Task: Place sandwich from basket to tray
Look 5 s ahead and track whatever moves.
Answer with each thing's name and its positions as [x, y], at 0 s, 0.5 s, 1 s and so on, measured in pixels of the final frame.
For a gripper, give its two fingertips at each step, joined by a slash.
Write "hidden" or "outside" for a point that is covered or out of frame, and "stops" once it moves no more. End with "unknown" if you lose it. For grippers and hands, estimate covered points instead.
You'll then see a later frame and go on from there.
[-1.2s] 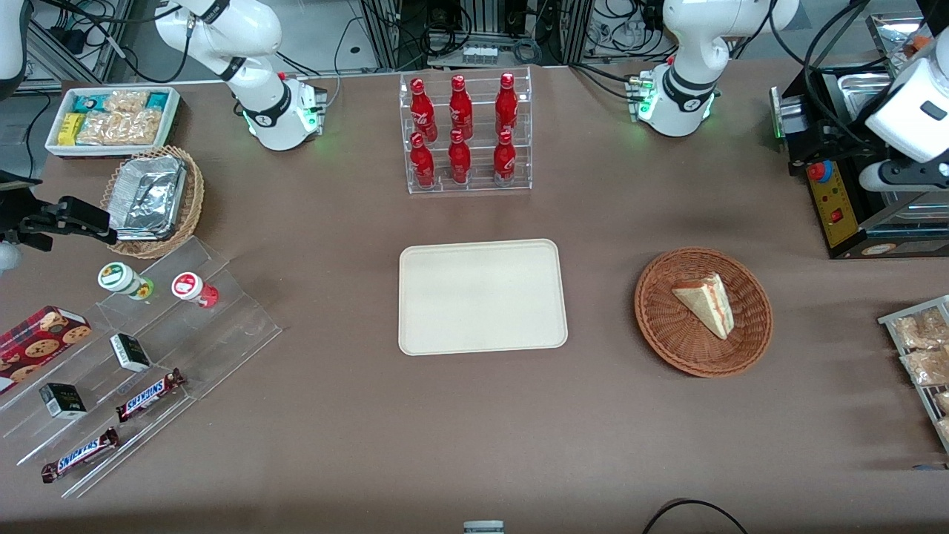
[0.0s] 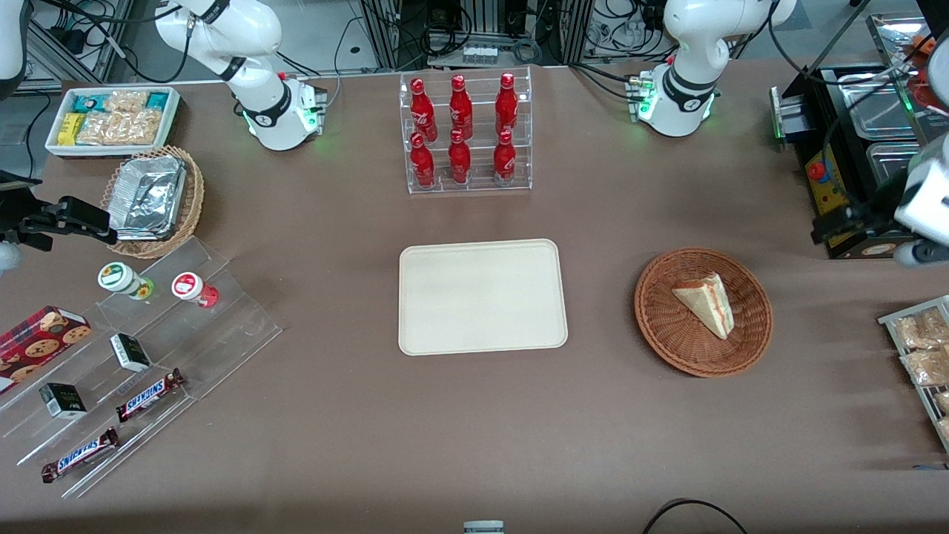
triangular sandwich: [707, 303] [707, 303] [707, 305] [707, 308] [707, 309] [707, 309] [707, 309] [706, 297] [684, 290] [610, 295] [510, 297]
gripper: [816, 238]/[871, 230] [775, 289]/[817, 271] [722, 302]/[760, 282] [708, 296]/[744, 276] [701, 294]/[736, 274] [694, 303]/[727, 283] [694, 303]/[719, 288] [705, 289]/[716, 283] [701, 271]/[709, 267] [594, 286]/[603, 284] [506, 274]/[514, 274]

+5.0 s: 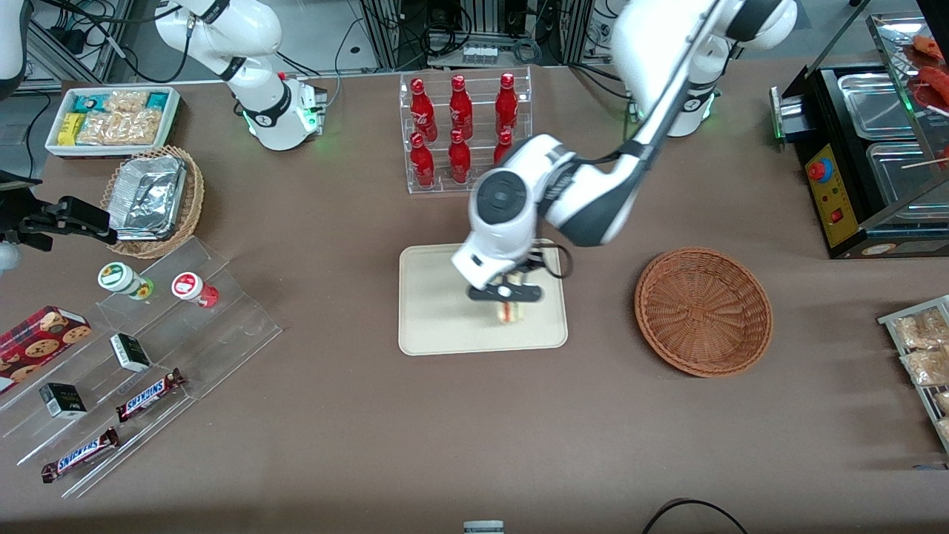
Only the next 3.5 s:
triangular sandwich: [509, 297] [498, 295] [487, 294] [476, 292] stops
gripper: [505, 273]/[513, 273] [464, 261]/[472, 262] [469, 274]/[477, 274] [473, 279]/[483, 279] [468, 281]/[507, 279] [548, 255]/[599, 242] [692, 215]/[752, 202] [795, 183]/[860, 178]

